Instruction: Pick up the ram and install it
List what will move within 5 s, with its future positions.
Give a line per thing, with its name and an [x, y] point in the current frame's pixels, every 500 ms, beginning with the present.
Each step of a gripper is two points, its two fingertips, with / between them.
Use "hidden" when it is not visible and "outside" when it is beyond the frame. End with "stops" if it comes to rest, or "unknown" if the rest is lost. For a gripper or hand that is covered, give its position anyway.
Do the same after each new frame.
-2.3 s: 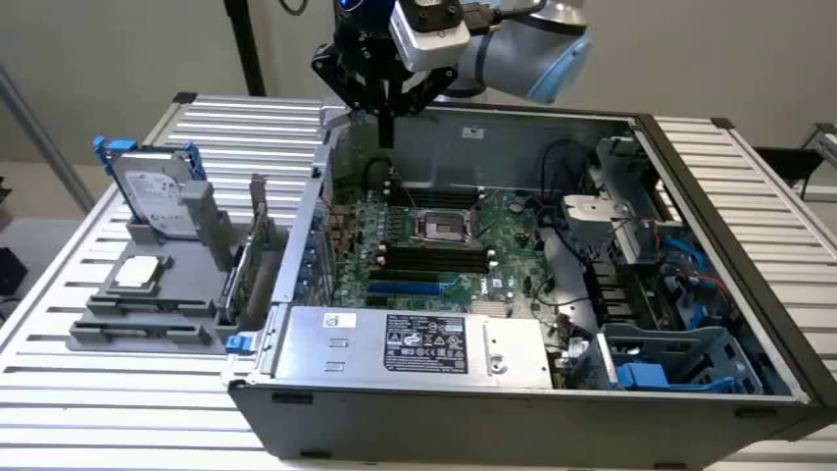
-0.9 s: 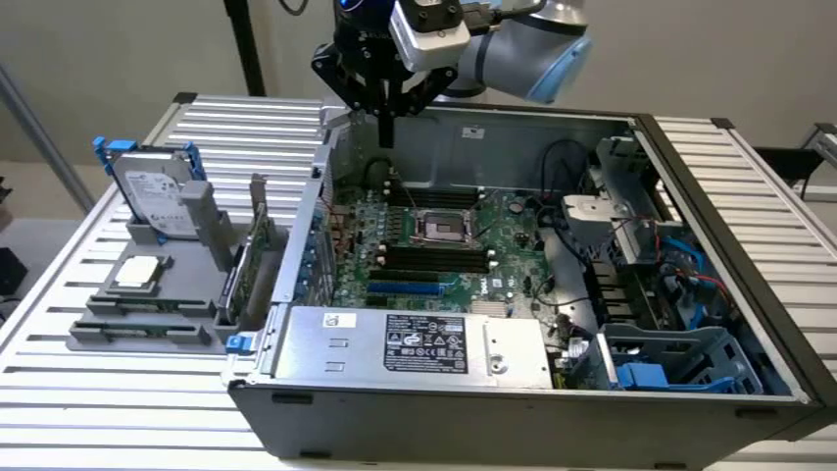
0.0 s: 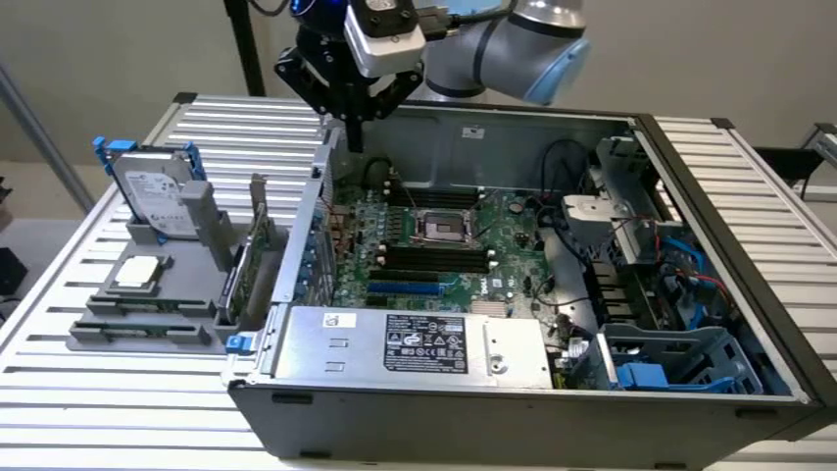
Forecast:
gripper: [361, 146]/[360, 146] [339, 150]/[338, 150] [315, 154]/[314, 154] [291, 157]/[291, 157] [268, 161]/[267, 161] [244, 164]/[244, 164] [220, 168]/[219, 168] [196, 171]/[195, 171] [171, 174]/[170, 174] [146, 176]/[145, 176] [121, 179]/[120, 179]

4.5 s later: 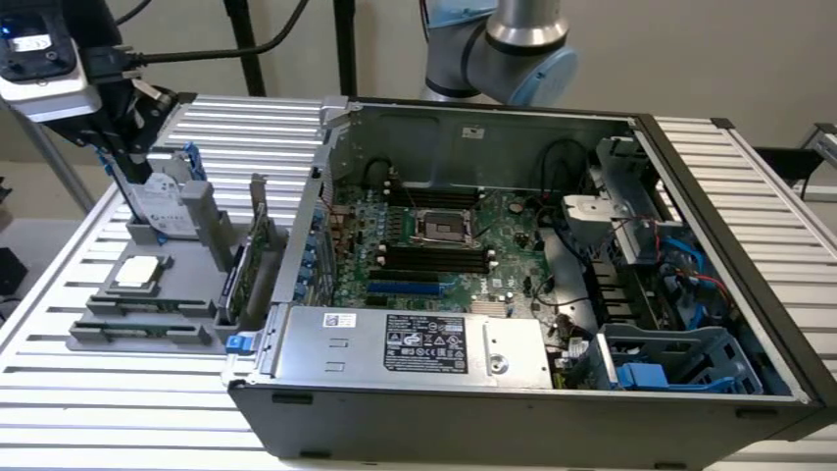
gripper: [146, 176]/[145, 176] [121, 179]/[120, 179] [100, 182]/[99, 181] [92, 191]/[92, 191] [87, 203]/[86, 203] stops

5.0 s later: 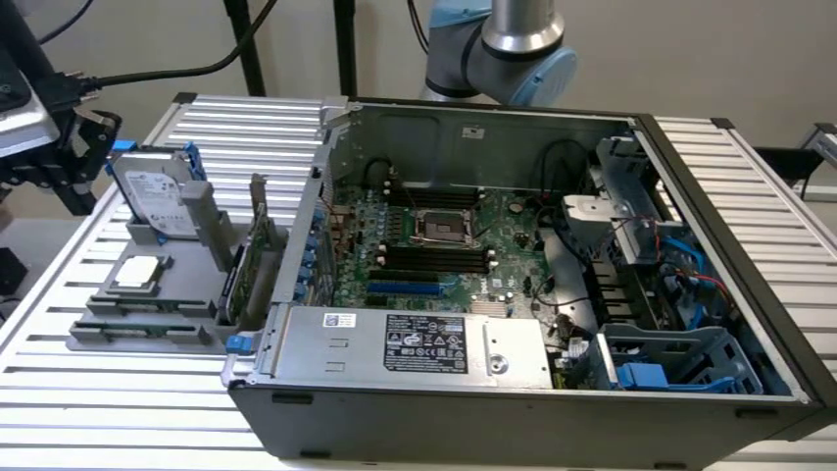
gripper: [87, 207]/[86, 207] [87, 209]/[86, 209] [87, 210]/[86, 210] [87, 212]/[86, 212] [87, 213]/[86, 213] [87, 215]/[86, 215] [87, 216]/[86, 217] [87, 218]/[86, 218] [87, 220]/[87, 220] stops

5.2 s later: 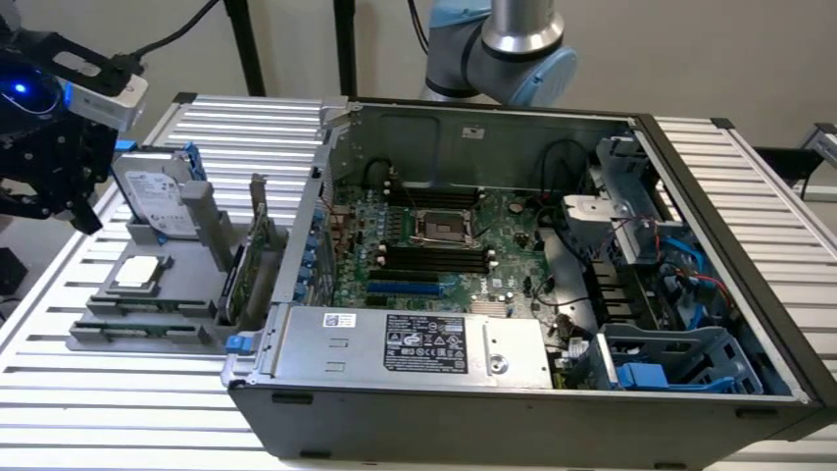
gripper: [90, 226]/[89, 227] [91, 229]/[90, 229] [92, 232]/[91, 232] [93, 235]/[93, 235] [96, 237]/[95, 238] [98, 242]/[98, 242] [95, 252]/[95, 252] [100, 256]/[95, 262] [109, 258]/[100, 272] [115, 260]/[101, 283] [119, 267]/[105, 290]

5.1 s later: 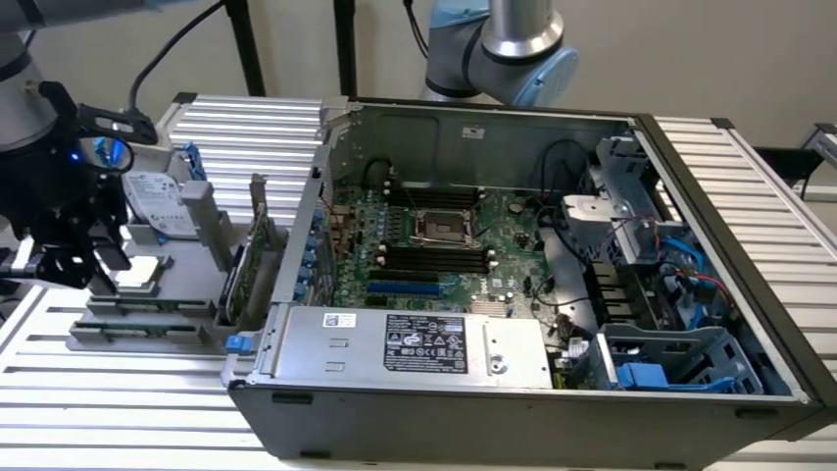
gripper: [119, 268]/[106, 291] [123, 275]/[110, 298] [127, 283]/[115, 306] [131, 291]/[119, 314] [136, 297]/[124, 321] [140, 303]/[130, 326] [144, 308]/[134, 331] [147, 312]/[137, 335] [151, 315]/[140, 338] stops

